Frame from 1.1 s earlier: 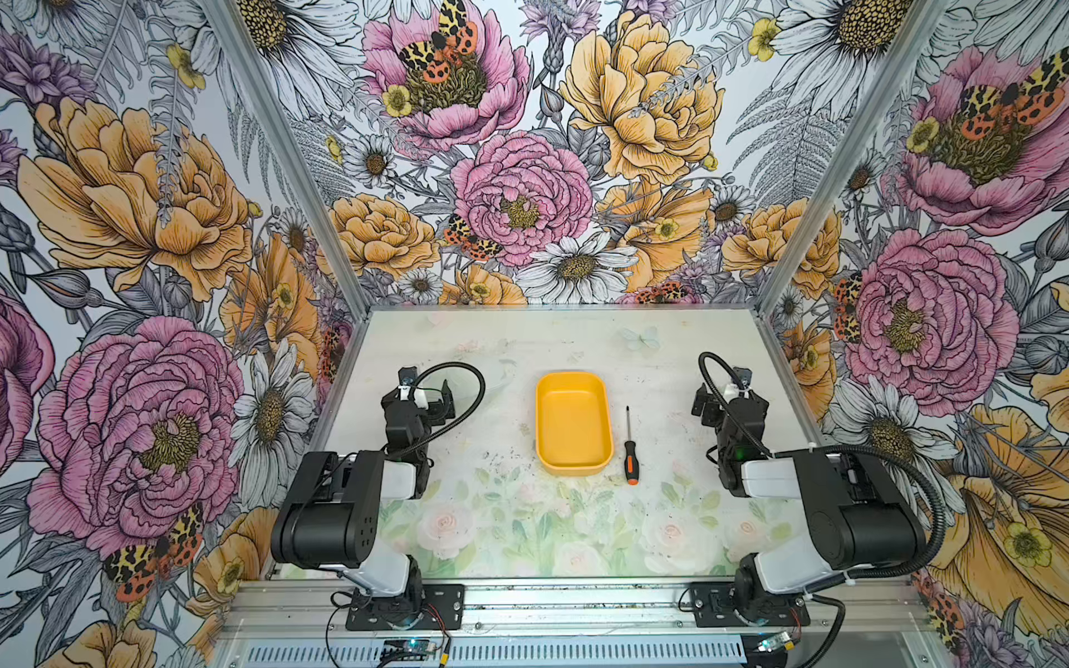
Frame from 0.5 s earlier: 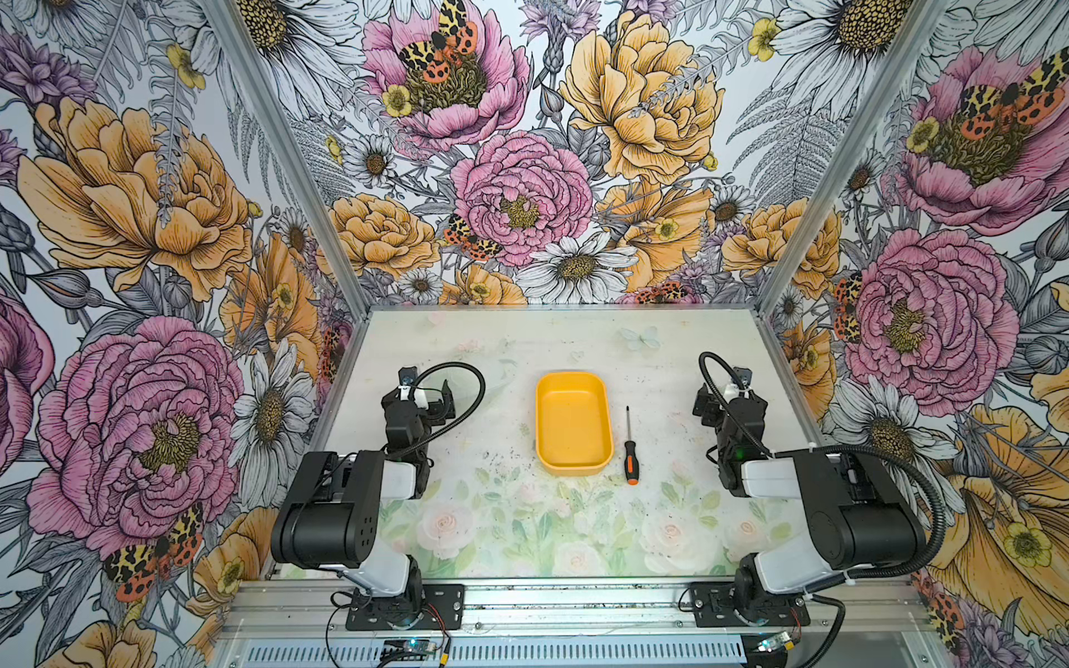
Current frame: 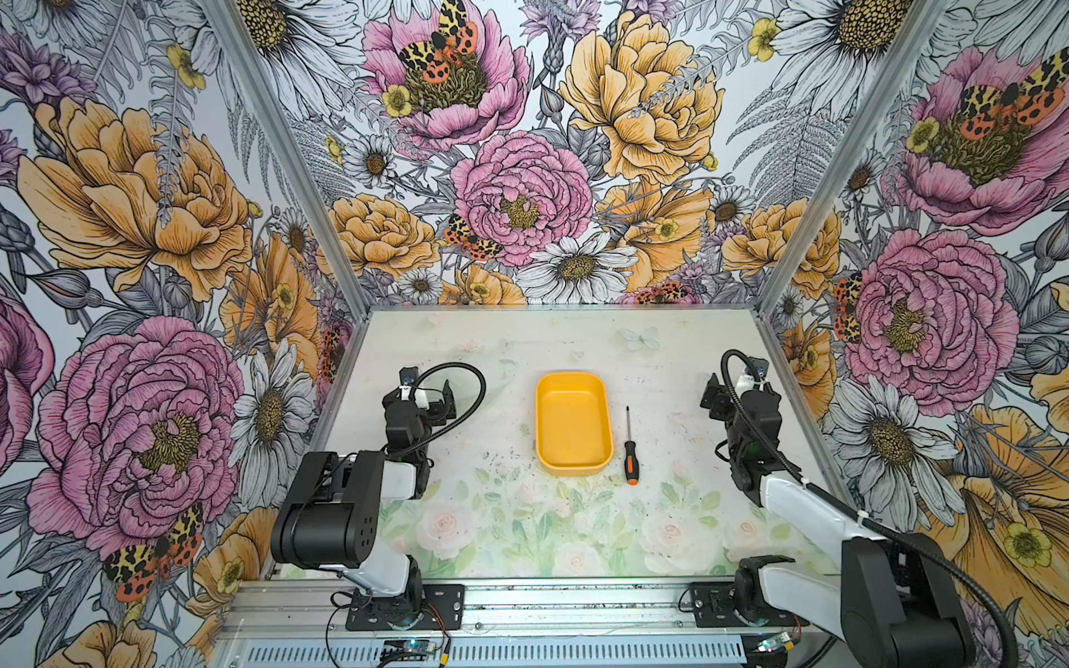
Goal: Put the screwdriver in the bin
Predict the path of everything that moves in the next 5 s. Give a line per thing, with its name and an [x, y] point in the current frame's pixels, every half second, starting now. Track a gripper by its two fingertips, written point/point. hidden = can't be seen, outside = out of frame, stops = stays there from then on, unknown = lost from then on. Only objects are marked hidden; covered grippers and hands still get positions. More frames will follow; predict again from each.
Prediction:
black and orange screwdriver: [631, 453] [631, 453] [631, 453] [631, 453] [631, 453] [631, 453] [637, 445] [641, 425] [628, 385] [597, 394] [580, 414]
robot's left gripper: [405, 385]/[447, 383] [412, 363]/[458, 364] [451, 385]/[493, 386] [458, 405]/[498, 404] [465, 410]/[504, 408] stops
robot's right gripper: [714, 376]/[757, 385] [685, 400]/[718, 409] [647, 444]/[678, 450] [628, 452]/[655, 453] [623, 457]/[641, 458] [624, 461]/[637, 461] [620, 460]/[633, 461] [636, 431]/[649, 433] [621, 393]/[634, 396] [592, 402]/[606, 404] [574, 424]/[587, 424]

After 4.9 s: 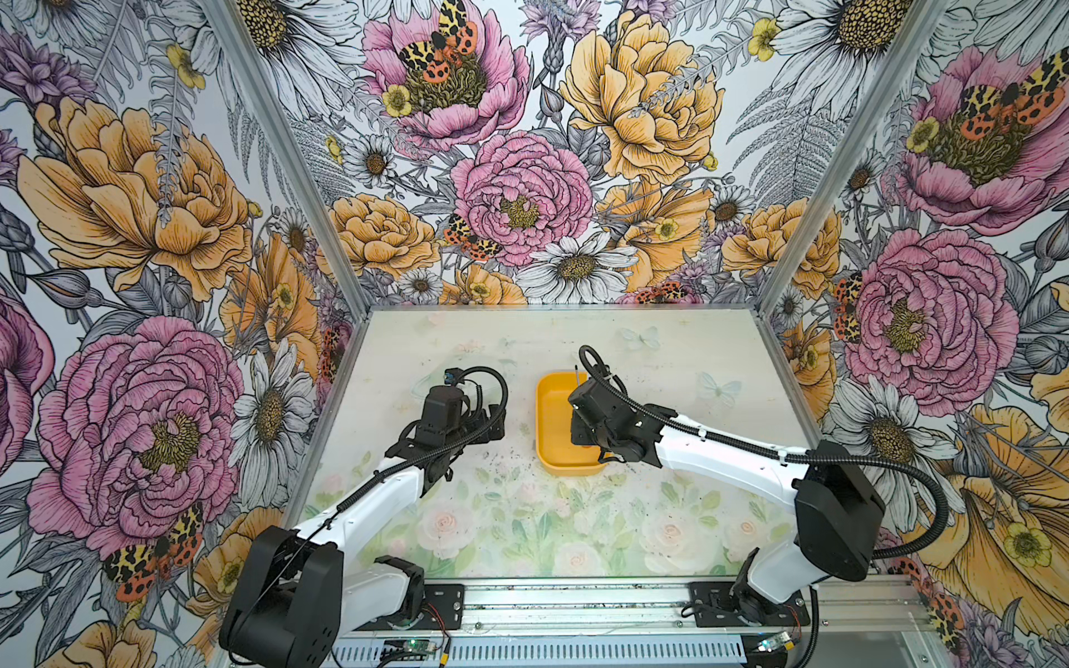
robot's left gripper: [465, 415]/[504, 411] [465, 415]/[504, 411] [465, 415]/[504, 411] [465, 415]/[504, 411] [465, 415]/[504, 412] [465, 416]/[504, 412] [465, 416]/[504, 412] [457, 416]/[498, 413] [437, 384]/[482, 387] [421, 375]/[467, 380] [411, 384]/[456, 386]
robot's right gripper: [577, 420]/[590, 421] [568, 429]/[582, 429] [566, 433]/[579, 433] [567, 436]/[580, 437] [567, 439]/[580, 439] [566, 439]/[579, 439] [555, 436]/[586, 438] [568, 412]/[603, 407] [698, 385]/[739, 388] stops

